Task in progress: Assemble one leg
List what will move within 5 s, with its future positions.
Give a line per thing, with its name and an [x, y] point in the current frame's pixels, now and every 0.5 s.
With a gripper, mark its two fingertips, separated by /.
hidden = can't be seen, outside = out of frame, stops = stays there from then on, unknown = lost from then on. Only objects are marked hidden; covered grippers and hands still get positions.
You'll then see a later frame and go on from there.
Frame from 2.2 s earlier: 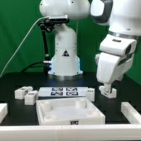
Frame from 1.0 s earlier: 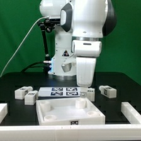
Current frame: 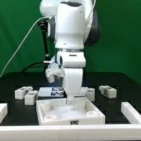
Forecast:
white square tabletop: [69, 113] [68, 113] [68, 113] [82, 113] [97, 113] [100, 114] [101, 114] stops
gripper: [69, 103]/[66, 97] [69, 109]/[65, 102] [67, 106]/[66, 105] [68, 106]/[67, 105] [93, 106]/[93, 105] [100, 107]/[99, 107] [100, 109]/[98, 106] [100, 111]/[97, 104] [102, 100]/[100, 94] [102, 87]/[103, 82] [101, 86]/[111, 83]

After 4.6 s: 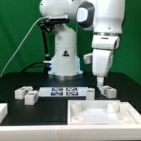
white table leg with tags: [108, 92] [108, 92] [108, 92] [108, 92] [108, 92] [108, 92] [108, 92] [108, 92] [108, 85] [109, 78] [110, 74]
gripper: [102, 87]/[103, 82] [101, 86]/[113, 83] [103, 85]/[117, 83] [101, 88]/[115, 86] [100, 90]/[114, 88] [103, 92]/[116, 90] [102, 93]/[114, 91] [105, 92]/[111, 92] [104, 88]/[110, 88] [105, 73]/[112, 73] [108, 76]/[114, 75]

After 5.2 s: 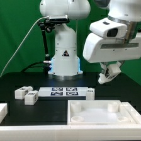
white table leg with tags: [110, 74] [111, 84] [115, 86] [118, 89] [121, 91] [124, 94] [128, 101] [128, 104] [128, 106] stops
gripper: [106, 74]/[114, 73] [107, 80]/[114, 79] [109, 85]/[118, 84] [109, 86]/[118, 85] [115, 89]/[125, 89] [117, 91]/[127, 91] [121, 99]/[130, 98] [122, 102]/[131, 101] [121, 104]/[131, 103] [116, 104]/[136, 102] [114, 93]/[135, 92]

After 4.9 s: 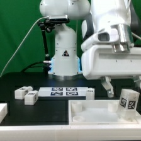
gripper: [115, 97]/[136, 95] [113, 96]/[134, 94] [117, 98]/[138, 94] [122, 99]/[135, 96] [123, 99]/[133, 97] [121, 100]/[133, 99] [120, 99]/[131, 100] [115, 99]/[140, 100] [116, 100]/outside [118, 101]/[138, 98] [123, 100]/[133, 99]

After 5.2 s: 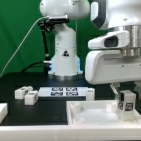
gripper: [122, 100]/[133, 99] [120, 101]/[133, 101] [118, 100]/[128, 101] [119, 99]/[128, 101] [112, 98]/[136, 102] [112, 99]/[140, 100] [114, 101]/[139, 99] [120, 100]/[132, 100] [120, 100]/[132, 101] [121, 100]/[128, 102] [121, 99]/[128, 102]

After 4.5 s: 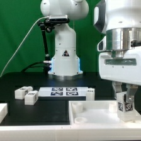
gripper: [121, 100]/[128, 102] [121, 99]/[128, 102] [116, 98]/[139, 102] [113, 100]/outside [119, 100]/[138, 100] [122, 100]/[134, 101] [123, 100]/[132, 102] [124, 100]/[131, 102] [121, 99]/[135, 103] [117, 99]/[137, 103] [112, 98]/[139, 101]

